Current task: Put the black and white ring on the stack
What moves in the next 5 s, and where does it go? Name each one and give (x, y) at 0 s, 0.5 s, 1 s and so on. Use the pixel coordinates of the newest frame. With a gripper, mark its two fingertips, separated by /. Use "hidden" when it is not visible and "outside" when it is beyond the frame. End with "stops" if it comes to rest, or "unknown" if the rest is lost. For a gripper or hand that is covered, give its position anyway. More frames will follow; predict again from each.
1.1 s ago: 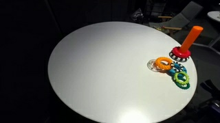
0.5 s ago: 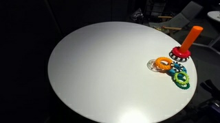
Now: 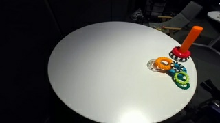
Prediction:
gripper: outside outside outside outside/(210, 42) (219, 39)/(209, 46) (213, 50)/(201, 56) (201, 56)/(189, 62) (191, 60)/(179, 66) (188, 62)/(175, 68) (186, 64)/(173, 69) (183, 66)/(173, 70)

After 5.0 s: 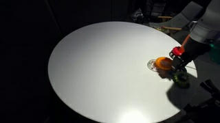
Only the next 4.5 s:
black and white ring: (177, 66) (177, 66) (180, 54) (192, 36) (197, 26) (198, 25) (195, 31) (189, 41) (182, 52) (182, 52)
gripper: (183, 66)/(173, 70) (182, 65)/(173, 68) (188, 54)/(178, 58) (199, 36)/(189, 39) (204, 27)/(193, 29) (205, 26)/(193, 28) (206, 31)/(195, 33) (211, 32)/(196, 35) (214, 29)/(200, 32) outside/(207, 25)

